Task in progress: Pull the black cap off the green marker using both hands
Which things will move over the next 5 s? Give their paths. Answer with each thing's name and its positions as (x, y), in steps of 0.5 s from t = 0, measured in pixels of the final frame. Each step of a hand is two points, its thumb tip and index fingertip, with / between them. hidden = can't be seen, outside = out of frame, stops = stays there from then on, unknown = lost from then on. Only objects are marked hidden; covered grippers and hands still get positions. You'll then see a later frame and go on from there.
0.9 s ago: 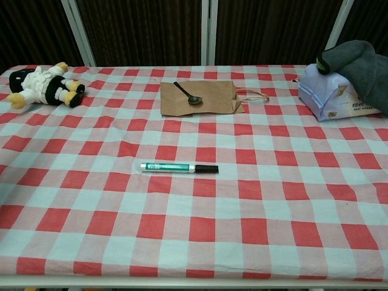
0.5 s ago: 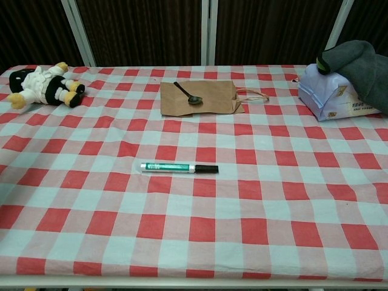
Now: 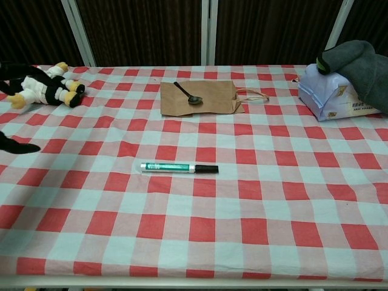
green marker: (173, 168) (173, 168) (173, 168) (173, 168) (173, 168) (172, 167) (174, 165) (182, 158) (202, 148) (212, 132) (215, 122)
black marker cap: (207, 169) (207, 169) (207, 169) (207, 169) (207, 169) (207, 168) (208, 165) (217, 157) (238, 146) (250, 130) (253, 121)
left robot hand: (39, 149)/(55, 85) (145, 161)/(147, 123) (160, 171)/(159, 142) (153, 178)/(150, 155) (158, 175)/(153, 160) (155, 175)/(151, 162) (157, 174)/(153, 161) (166, 167)/(161, 154) (185, 157)/(180, 144) (196, 141)/(190, 127) (199, 132)/(193, 118)
right robot hand: outside outside outside outside outside outside outside outside (356, 107)/(343, 81) (294, 111)/(285, 92) (259, 121)/(253, 106)

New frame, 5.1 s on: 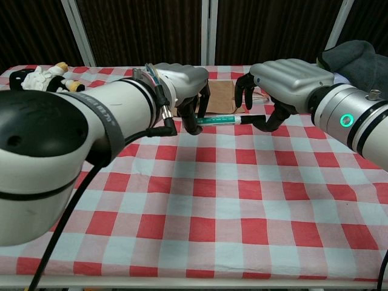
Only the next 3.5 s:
green marker: (215, 121) (212, 123) (213, 123) (207, 124) (187, 132) (179, 144) (178, 150) (178, 150)
black marker cap: (253, 119) (250, 121) (251, 121) (258, 120) (287, 126) (306, 142) (298, 150) (298, 150)
left robot hand: (199, 130)/(193, 117) (196, 132)/(190, 119) (196, 133)/(190, 120) (189, 135)/(183, 122) (170, 142)/(164, 129) (160, 152)/(154, 139) (146, 148)/(141, 127) (94, 116)/(99, 67)
right robot hand: (255, 123)/(249, 109) (249, 128)/(246, 116) (248, 128)/(249, 118) (256, 127)/(257, 117) (285, 133)/(286, 123) (306, 147)/(304, 133) (309, 153)/(296, 119) outside

